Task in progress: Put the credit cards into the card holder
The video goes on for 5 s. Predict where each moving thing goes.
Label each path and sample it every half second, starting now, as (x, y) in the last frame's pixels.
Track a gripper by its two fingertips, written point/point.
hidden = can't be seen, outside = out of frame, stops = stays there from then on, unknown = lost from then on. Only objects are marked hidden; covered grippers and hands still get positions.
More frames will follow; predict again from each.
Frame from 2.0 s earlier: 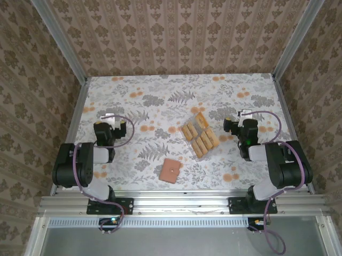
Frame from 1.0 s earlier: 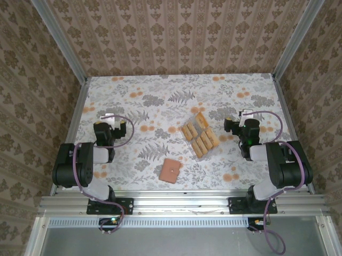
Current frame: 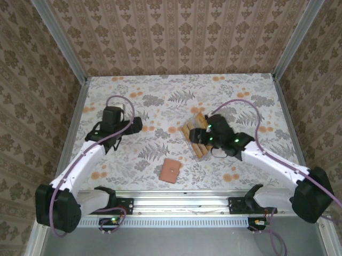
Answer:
salmon-pink leather card holder: (170, 171) (170, 171) (169, 171) (167, 172) (165, 172) (164, 169) (164, 169) (162, 169) (161, 162) (163, 135) (160, 129)
robot's left gripper: (119, 124)/(137, 121) (131, 137)/(149, 135) (134, 137)/(152, 136) (135, 137)/(153, 136) (136, 138)/(154, 137) (136, 137)/(154, 136) (137, 142)/(155, 140) (137, 143)/(154, 140) (138, 144)/(155, 141) (138, 130)/(150, 122) (149, 122)/(155, 117)
robot's right gripper: (192, 134)/(204, 135) (178, 162)/(189, 162) (176, 169)/(184, 169) (172, 170)/(180, 170) (172, 168)/(173, 168) (168, 149)/(168, 149) (167, 160)/(175, 160) (166, 164)/(173, 164) (168, 161)/(168, 161) (171, 129)/(171, 129) (167, 126)/(167, 126)

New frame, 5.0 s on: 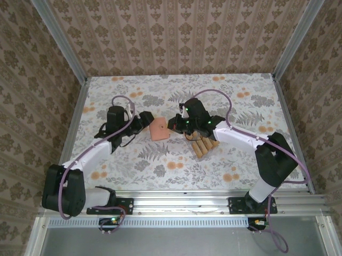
salmon-pink leather card holder: (160, 129) (159, 129) (159, 132) (159, 132) (158, 133) (159, 132) (159, 132) (159, 133) (155, 137) (148, 143) (153, 145)
robot's left gripper: (147, 123)/(154, 117) (156, 119)/(156, 119) (156, 122)/(157, 121) (156, 122)/(157, 121) (156, 121)/(157, 121) (155, 120)/(156, 120) (156, 121)/(157, 120) (157, 119)/(158, 119) (151, 132)/(157, 128) (146, 132)/(152, 128) (134, 134)/(143, 129)
robot's right gripper: (168, 126)/(168, 126) (165, 125)/(168, 127) (163, 125)/(173, 126) (158, 131)/(168, 130) (161, 130)/(163, 130) (176, 132)/(182, 132) (167, 127)/(177, 128) (170, 130)/(170, 130) (162, 129)/(162, 129) (156, 133)/(156, 133) (160, 138)/(160, 138)

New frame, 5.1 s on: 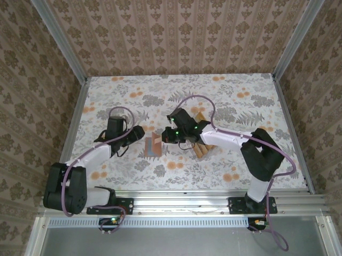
robot's left gripper: (133, 136)/(142, 131) (137, 141)/(148, 138) (139, 143)/(150, 140) (146, 141)/(153, 139) (149, 138)/(150, 138) (148, 138)/(150, 138) (146, 138)/(152, 136) (144, 136)/(150, 134) (141, 138)/(146, 137) stops
robot's right gripper: (163, 138)/(163, 138) (171, 138)/(171, 138) (177, 142)/(177, 142) (177, 143)/(177, 143) (177, 141)/(182, 141) (163, 146)/(166, 147) (166, 148)/(168, 149) (166, 149)/(168, 149) (167, 149)/(169, 149) (172, 142)/(176, 142) (159, 144)/(162, 144)

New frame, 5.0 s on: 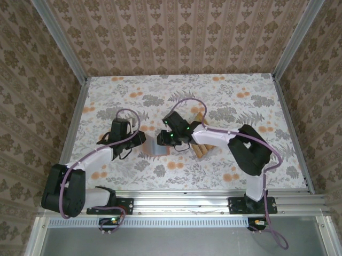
robot's left gripper: (142, 137)/(145, 136) (142, 136)/(145, 135) (141, 136)/(146, 134) (145, 133)/(153, 131) (138, 139)/(144, 137) (139, 143)/(145, 141) (131, 138)/(138, 134) (130, 136)/(140, 132) (128, 135)/(138, 131) (131, 145)/(138, 141) (133, 146)/(139, 143)
robot's right gripper: (159, 142)/(162, 142) (162, 148)/(165, 148) (162, 148)/(165, 148) (162, 148)/(165, 148) (163, 148)/(165, 148) (158, 146)/(160, 146) (153, 147)/(156, 147) (152, 148)/(155, 148) (144, 148)/(148, 149) (146, 150)/(150, 151) (155, 147)/(158, 148)

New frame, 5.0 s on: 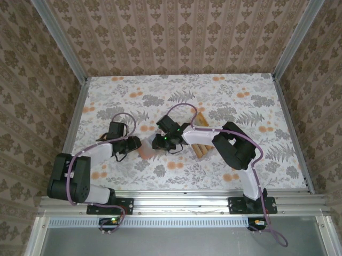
robot's left gripper: (133, 146)/(139, 143) (135, 141)/(142, 138) (131, 134)/(141, 131) (132, 151)/(139, 148) (132, 150)/(140, 148) (133, 147)/(141, 145) (134, 147)/(142, 145) (135, 145)/(143, 143) stops
robot's right gripper: (155, 147)/(158, 148) (153, 148)/(155, 148) (148, 151)/(149, 151) (146, 150)/(148, 150) (153, 136)/(157, 137) (184, 133)/(190, 133) (187, 135)/(192, 134) (187, 132)/(192, 130) (188, 132)/(190, 131) (188, 130)/(190, 130) (188, 131)/(188, 131)

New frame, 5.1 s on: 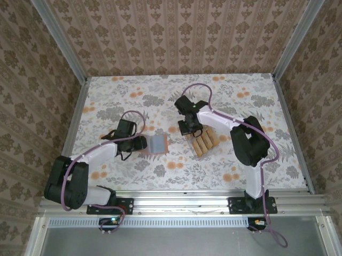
gold credit card: (186, 131) (181, 127) (164, 135) (156, 140) (155, 143) (155, 144) (155, 145) (155, 145) (156, 144) (160, 142) (160, 141)
robot's left gripper: (137, 145)/(144, 143) (136, 144)/(144, 143) (132, 146)/(141, 144) (132, 147)/(141, 145) (133, 147)/(141, 145) (130, 149)/(138, 148) (130, 150)/(138, 148) (134, 141)/(144, 140) (133, 145)/(143, 145) (133, 147)/(142, 147) (134, 140)/(144, 140)
robot's right gripper: (188, 131)/(188, 131) (185, 122)/(185, 122) (163, 137)/(163, 137) (158, 141)/(158, 141) (156, 143)/(156, 143) (158, 145)/(158, 145) (158, 145)/(158, 145) (158, 145)/(158, 145) (159, 144)/(159, 144) (162, 142)/(162, 142) (162, 141)/(162, 141)

